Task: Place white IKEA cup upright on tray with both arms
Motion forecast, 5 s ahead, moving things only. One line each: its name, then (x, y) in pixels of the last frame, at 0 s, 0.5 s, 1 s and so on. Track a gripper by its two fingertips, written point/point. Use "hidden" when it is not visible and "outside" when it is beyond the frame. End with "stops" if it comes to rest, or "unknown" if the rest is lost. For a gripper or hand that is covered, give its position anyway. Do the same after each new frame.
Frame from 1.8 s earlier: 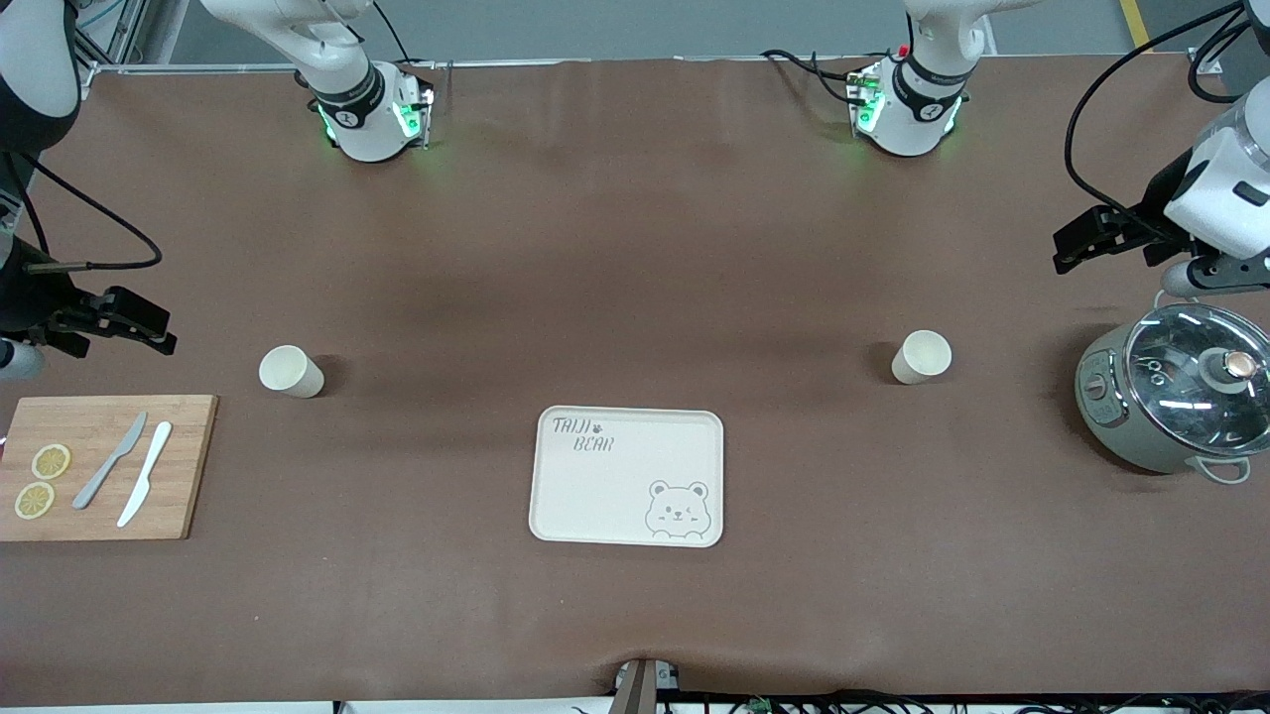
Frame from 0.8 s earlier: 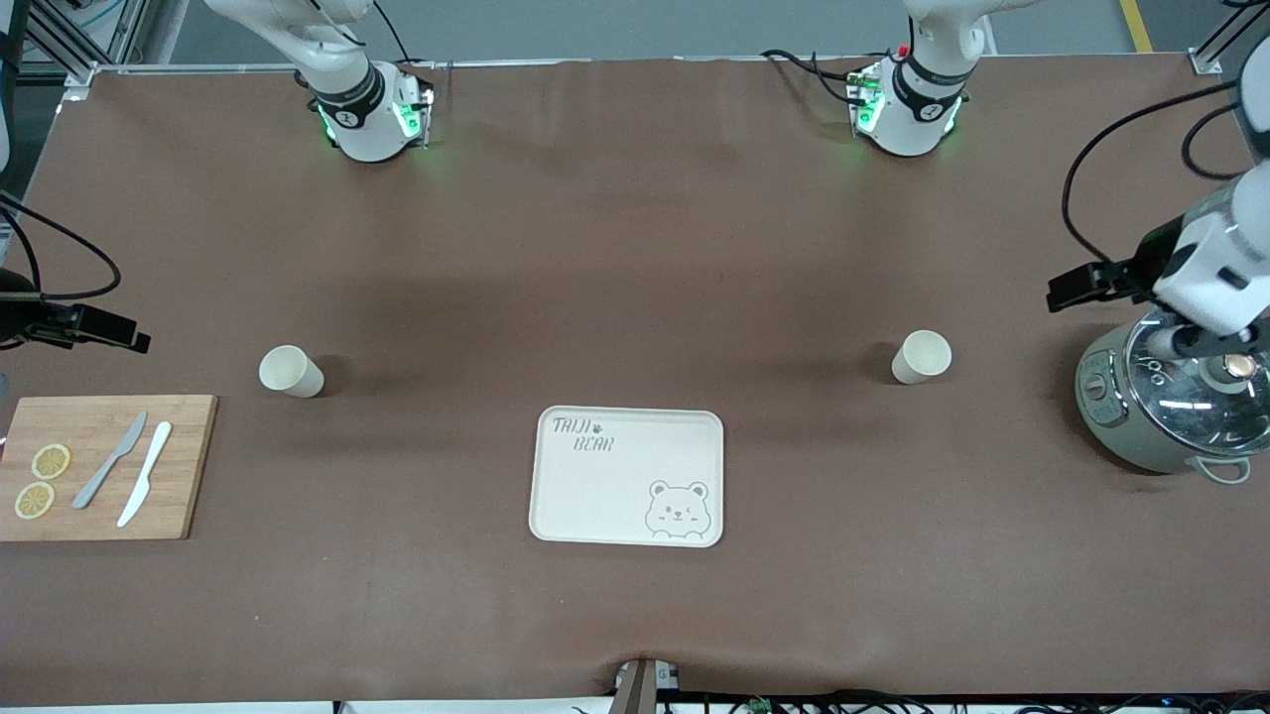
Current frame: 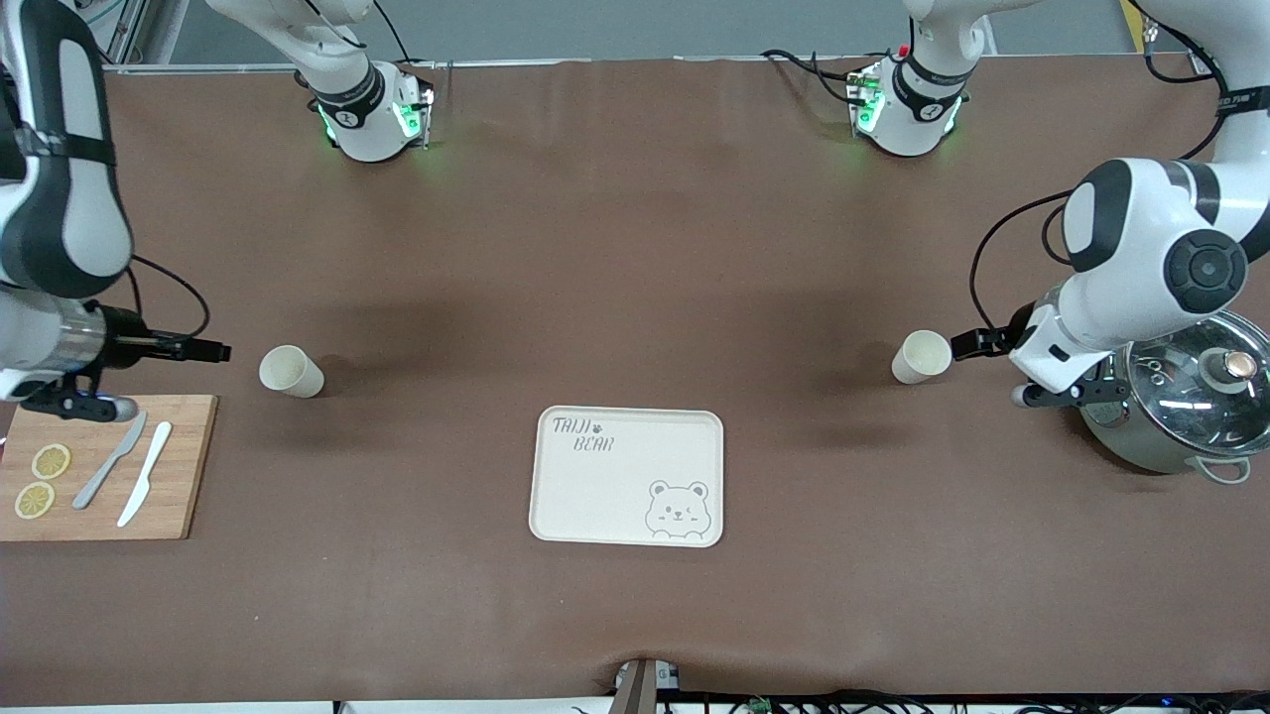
white cup: (292, 371) (292, 371) (292, 371) (292, 371) (292, 371) (284, 370) (276, 369) (292, 372) (335, 380) (384, 391) (462, 410)
white cup: (921, 357) (921, 357) (921, 357) (921, 357) (921, 357) (926, 375) (930, 394) (900, 422) (832, 445) (758, 458) (713, 464)
robot's left gripper: (957, 355)/(1017, 351) (935, 358)/(989, 354) (928, 366)/(975, 362) (924, 365)/(965, 361) (935, 365)/(954, 363) (943, 367)/(944, 367) (964, 385)/(965, 385) (935, 420)/(936, 420) (847, 443)/(848, 442) (771, 451)/(772, 450) (728, 455)/(729, 454)
robot's right gripper: (171, 345)/(227, 353) (217, 344)/(267, 354) (230, 347)/(274, 356) (254, 358)/(277, 364) (267, 363)/(269, 363) (252, 361)/(253, 361) (229, 357)/(230, 357) (274, 363)/(275, 363) (291, 364)/(292, 365) (356, 372)/(357, 372) (444, 393)/(445, 394)

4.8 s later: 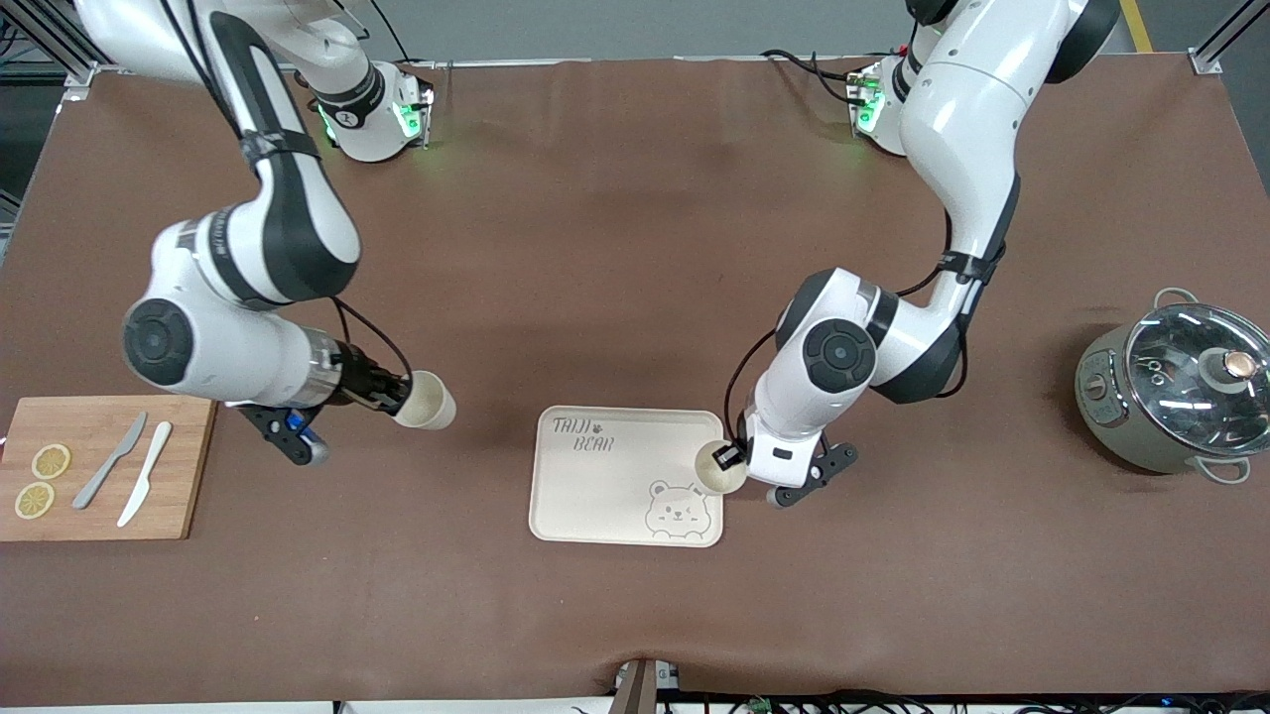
white cup: (423, 401) (509, 421) (555, 429) stops
white cup: (720, 466) (703, 460) (689, 453) stops
robot's left gripper: (735, 457)/(736, 456) (716, 449)/(717, 449) (704, 445)/(709, 442) (702, 473)/(742, 452) (777, 515)/(831, 485) (903, 541)/(960, 507) (1030, 470)/(1104, 449) (1091, 368)/(1174, 351) (1073, 308)/(1159, 293) (1093, 291)/(1183, 280) (1098, 290)/(1188, 280)
robot's right gripper: (407, 385)/(408, 386) (503, 410)/(504, 410) (550, 417)/(551, 418) (542, 412)/(556, 432) (523, 398)/(558, 445) (394, 364)/(429, 419) (196, 315)/(254, 350) (71, 266)/(149, 279) (36, 240)/(119, 242) (21, 235)/(107, 234) (23, 234)/(107, 231)

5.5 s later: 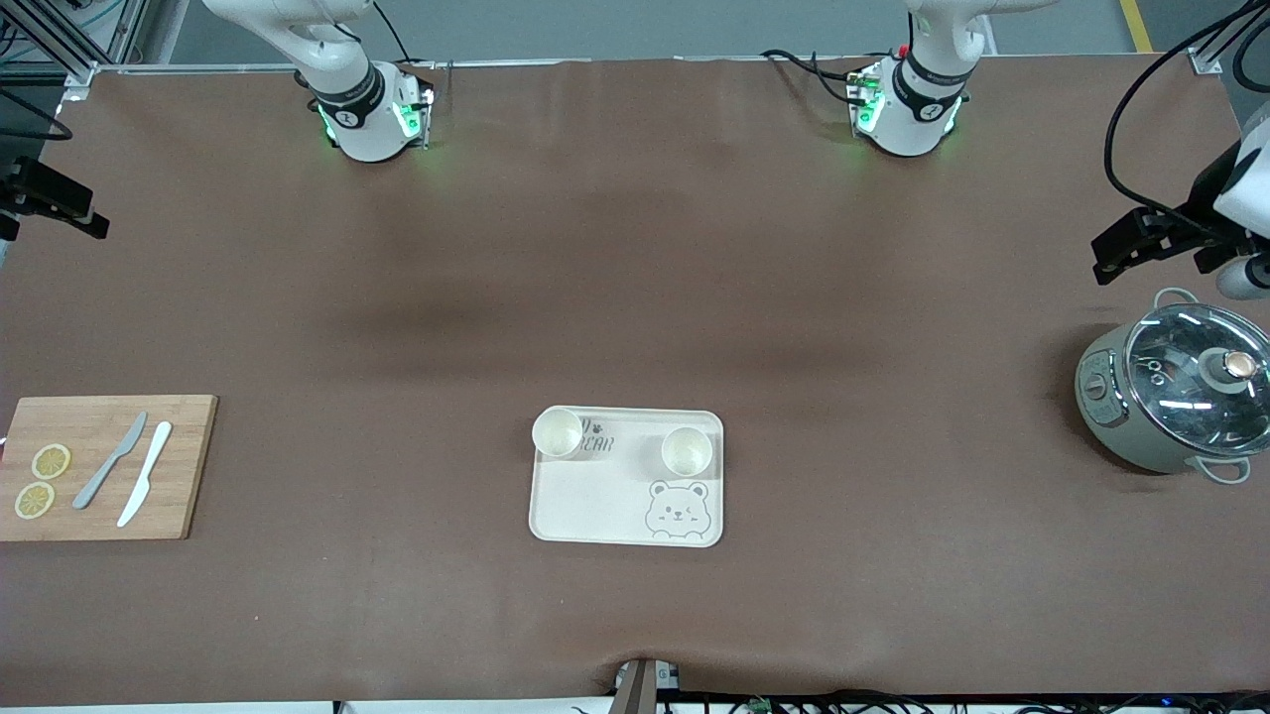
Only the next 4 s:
robot's left gripper: (1101, 278)/(1193, 267) (1090, 252)/(1178, 244) (1073, 251)/(1161, 245) (1071, 251)/(1159, 245) (1069, 251)/(1156, 248) stops

